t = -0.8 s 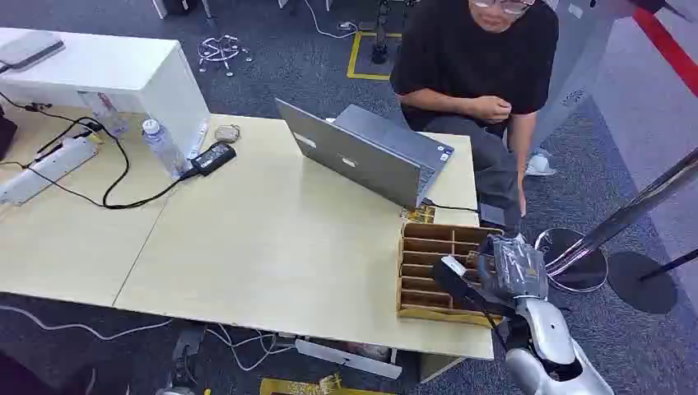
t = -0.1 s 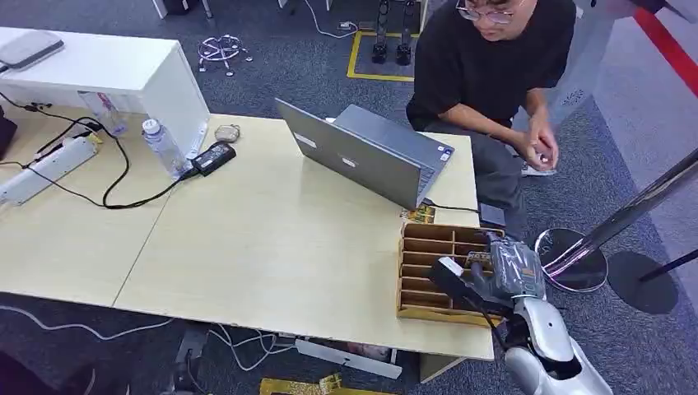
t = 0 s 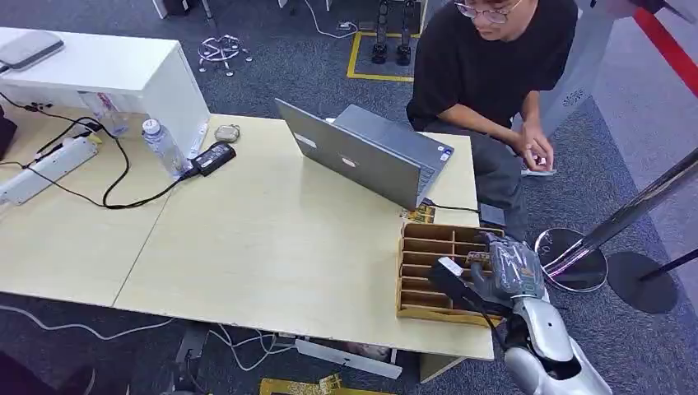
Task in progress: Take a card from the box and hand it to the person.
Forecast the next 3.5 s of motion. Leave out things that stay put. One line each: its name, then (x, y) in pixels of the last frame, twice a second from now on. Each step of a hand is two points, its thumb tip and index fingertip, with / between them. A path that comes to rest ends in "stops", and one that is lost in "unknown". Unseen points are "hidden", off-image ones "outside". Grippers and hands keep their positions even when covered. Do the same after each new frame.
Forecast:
small gold card: (479, 260) (479, 260) (480, 260) hidden hidden (505, 182) (510, 186) (509, 193)
robot hand: (474, 265)/(482, 237) (471, 262)/(477, 242) (470, 256)/(475, 243) (482, 244)/(488, 230) (497, 225)/(505, 212) (500, 191)/(510, 177) (502, 181)/(518, 169) (502, 188)/(518, 176)
human hand on the left: (542, 154)/(544, 166) (550, 146)/(554, 157) (555, 142)/(560, 152) (548, 151)/(551, 160) (540, 159)/(539, 172) (541, 157)/(539, 166) (543, 141)/(540, 153) (465, 96)/(459, 107)
human hand on the right: (531, 156)/(537, 167) (560, 156)/(571, 172) (580, 156)/(593, 175) (569, 159)/(572, 175) (545, 171)/(546, 183) (543, 169)/(547, 178) (544, 151)/(549, 163) (521, 138)/(521, 149)

